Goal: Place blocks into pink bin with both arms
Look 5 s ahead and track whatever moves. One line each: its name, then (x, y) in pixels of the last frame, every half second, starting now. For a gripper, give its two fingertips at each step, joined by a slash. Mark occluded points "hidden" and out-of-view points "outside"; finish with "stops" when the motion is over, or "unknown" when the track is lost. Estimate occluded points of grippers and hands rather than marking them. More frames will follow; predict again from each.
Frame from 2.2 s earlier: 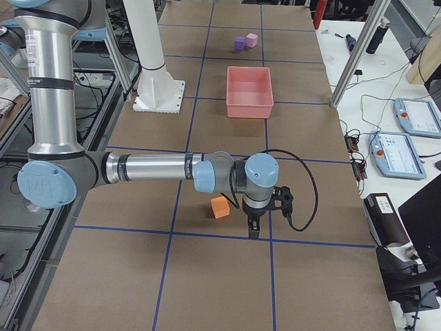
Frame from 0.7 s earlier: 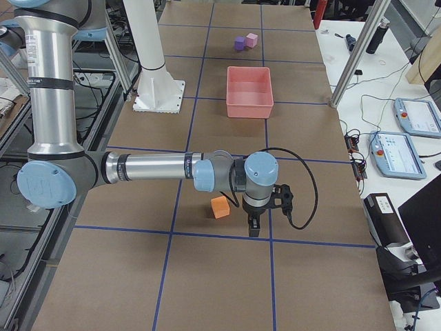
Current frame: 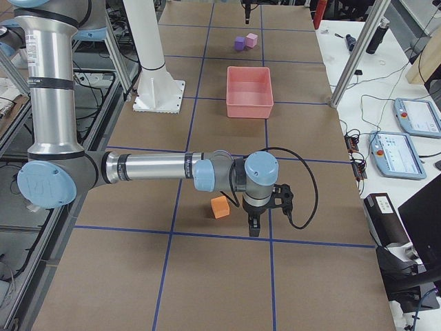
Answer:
purple block: (239, 43) (239, 43) (239, 43) (240, 42) (241, 38) (242, 34) (246, 31) (254, 31) (257, 38) (259, 49) (260, 59)
robot's left gripper: (246, 19)/(246, 25) (239, 30)/(239, 37) (238, 34)/(238, 41) (237, 37)/(237, 44) (237, 40)/(236, 47) (237, 38)/(237, 42) (241, 29)/(241, 32) (248, 29)/(249, 32) (256, 32)/(259, 34) (254, 46)/(259, 48) (255, 59)/(260, 62)
robot's right gripper: (251, 207)/(252, 231) (251, 207)/(252, 232) (251, 207)/(252, 232) (251, 207)/(252, 232) (251, 207)/(252, 231) (253, 202)/(255, 227) (257, 186)/(260, 209) (260, 166)/(260, 188) (256, 159)/(254, 178) (250, 166)/(247, 184) (243, 168)/(242, 186)

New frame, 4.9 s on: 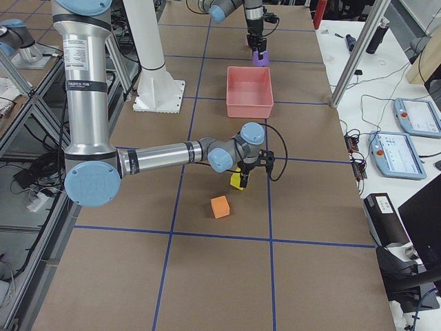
purple block: (260, 59) (260, 62) (259, 65) (258, 69) (257, 70) (251, 84) (245, 101) stops
yellow block: (239, 180) (238, 179) (237, 179) (236, 178) (242, 175) (250, 170) (260, 151) (268, 116) (261, 87) (248, 77) (243, 76)
robot's left gripper: (255, 58)/(260, 60) (254, 64)/(260, 67) (253, 68)/(258, 71) (252, 69)/(257, 72) (252, 69)/(257, 72) (249, 71)/(254, 74) (249, 66)/(256, 72) (260, 44)/(263, 51) (267, 23)/(268, 30) (264, 19)/(262, 26) (262, 24)/(257, 30)
robot's right gripper: (244, 168)/(242, 185) (240, 170)/(239, 187) (237, 170)/(236, 187) (237, 171)/(236, 186) (241, 170)/(239, 184) (252, 160)/(249, 176) (261, 149)/(258, 165) (273, 110)/(271, 125) (263, 81)/(260, 93) (246, 73)/(245, 84) (242, 73)/(240, 82)

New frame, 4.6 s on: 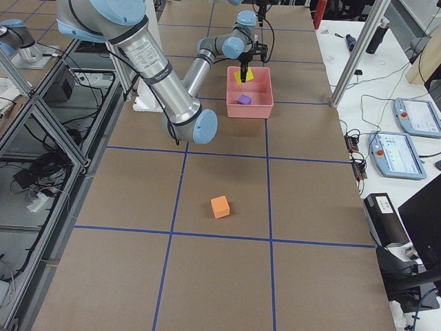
pink block: (252, 40) (252, 40) (252, 40) (252, 40) (252, 40) (252, 40) (252, 39) (254, 35) (256, 32) (258, 32) (257, 42)
yellow block: (244, 75) (243, 77) (244, 77) (244, 77) (243, 77) (242, 77) (241, 78) (239, 81) (237, 84) stops
robot's left gripper: (263, 21)/(260, 27) (261, 24)/(257, 30) (258, 25)/(253, 31) (253, 31)/(250, 37) (252, 34)/(248, 40) (251, 34)/(247, 40) (253, 34)/(248, 41) (253, 35)/(249, 41) (253, 35)/(251, 39) (261, 21)/(260, 24) (269, 10)/(271, 12)
robot's right gripper: (244, 72)/(243, 82) (241, 73)/(240, 82) (245, 74)/(244, 84) (245, 73)/(244, 83) (244, 74)/(243, 83) (243, 73)/(242, 83) (242, 74)/(241, 84) (242, 70)/(239, 82) (243, 65)/(240, 77) (253, 65)/(250, 78) (262, 89)/(263, 103)

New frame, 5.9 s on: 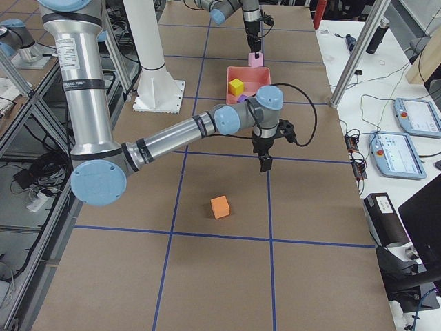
pink block: (256, 60) (256, 63) (256, 66) (256, 68) (254, 75) (249, 90) stops
orange block: (220, 207) (220, 207) (220, 207) (220, 207) (221, 207) (228, 197) (246, 153) (264, 108) (252, 86) (251, 89) (252, 92)
robot's left gripper: (253, 56)/(256, 59) (253, 63)/(256, 67) (254, 64)/(257, 67) (254, 64)/(257, 67) (253, 62)/(258, 67) (254, 59)/(258, 64) (256, 49)/(257, 55) (259, 36)/(258, 44) (261, 32)/(260, 39) (263, 27)/(261, 34) (259, 20)/(258, 27)
robot's right gripper: (257, 152)/(264, 169) (242, 180)/(250, 198) (226, 189)/(233, 207) (218, 192)/(225, 210) (217, 197)/(224, 212) (224, 196)/(229, 207) (250, 158)/(253, 170) (264, 101)/(265, 110) (252, 78)/(249, 86) (246, 76)/(243, 84) (256, 67)/(251, 82)

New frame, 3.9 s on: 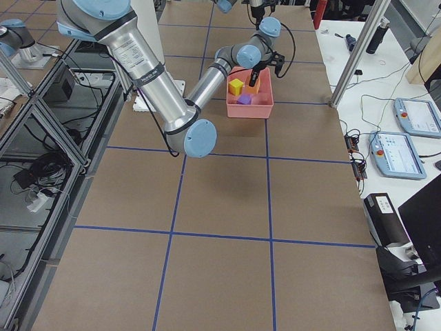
orange block: (252, 85) (251, 88) (251, 92) (254, 97) hidden (256, 99) stops
robot's left gripper: (261, 32)/(260, 40) (263, 28)/(261, 35) (260, 21)/(258, 28) (262, 9)/(261, 17) outside/(253, 3) outside/(246, 3) outside/(244, 2) stops
robot's right gripper: (253, 78)/(251, 86) (246, 77)/(243, 85) (253, 67)/(249, 81) (267, 92)/(266, 108) (262, 150)/(270, 168) (244, 198)/(251, 220) (240, 209)/(245, 232) (241, 207)/(245, 232) (240, 201)/(241, 226) (239, 196)/(241, 221) (240, 196)/(242, 221)

